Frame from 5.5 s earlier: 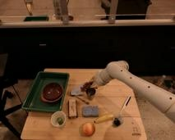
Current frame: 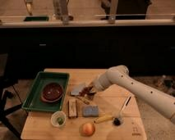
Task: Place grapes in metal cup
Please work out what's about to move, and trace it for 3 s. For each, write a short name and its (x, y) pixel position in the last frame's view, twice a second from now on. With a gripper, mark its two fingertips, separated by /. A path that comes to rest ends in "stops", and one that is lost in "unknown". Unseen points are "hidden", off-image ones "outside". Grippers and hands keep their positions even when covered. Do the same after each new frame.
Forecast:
robot's right gripper: (90, 91)/(88, 86) (90, 91)/(89, 87) (90, 91)/(89, 87) (88, 89)/(88, 88) (88, 88)/(87, 87) (88, 88)/(88, 87) (89, 90)/(88, 84)

